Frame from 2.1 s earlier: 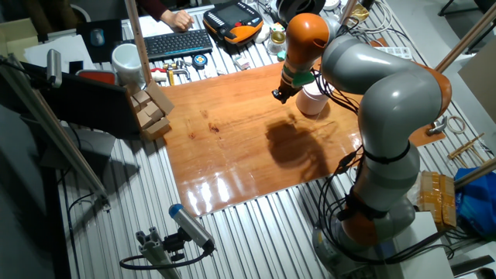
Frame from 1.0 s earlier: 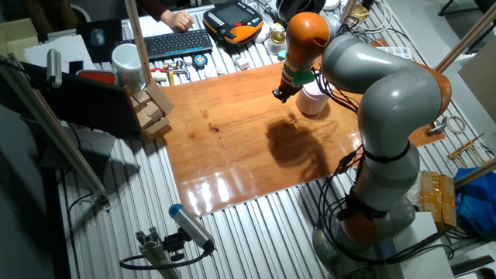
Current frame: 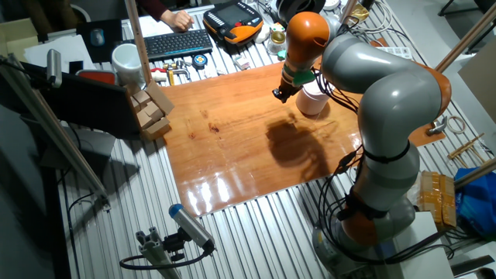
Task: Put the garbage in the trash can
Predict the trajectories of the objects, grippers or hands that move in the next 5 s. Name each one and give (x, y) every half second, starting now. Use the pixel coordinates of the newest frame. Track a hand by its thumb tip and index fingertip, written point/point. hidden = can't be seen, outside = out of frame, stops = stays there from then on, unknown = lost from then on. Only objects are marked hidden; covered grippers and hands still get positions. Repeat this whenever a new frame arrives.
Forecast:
human hand: (181, 30)/(187, 29) (181, 30)/(187, 29) (181, 30)/(187, 29) (181, 30)/(187, 29) (181, 30)/(187, 29) (181, 30)/(187, 29) (181, 30)/(187, 29) (181, 31)/(187, 30) (181, 33)/(189, 34) (181, 35)/(192, 37) (182, 35)/(192, 37)

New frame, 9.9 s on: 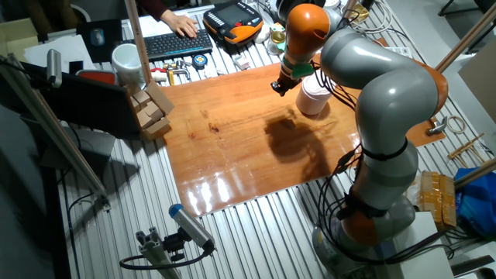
human hand: (183, 35)/(192, 36) (183, 35)/(192, 36) (183, 35)/(192, 36) (183, 35)/(192, 36) (181, 36)/(192, 37) (181, 35)/(192, 37) (172, 35)/(181, 37) (162, 35)/(171, 36) (155, 36)/(163, 37) (160, 41)/(170, 44) (170, 39)/(179, 41)

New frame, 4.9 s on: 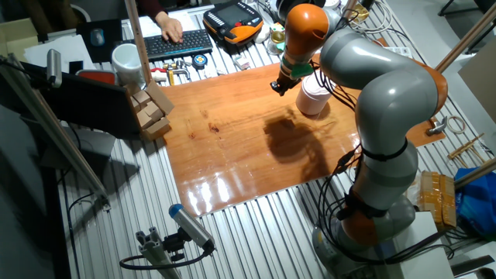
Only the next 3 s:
human hand: (167, 40)/(176, 42) (182, 38)/(192, 39) (180, 34)/(189, 34) (174, 29)/(181, 30) stops

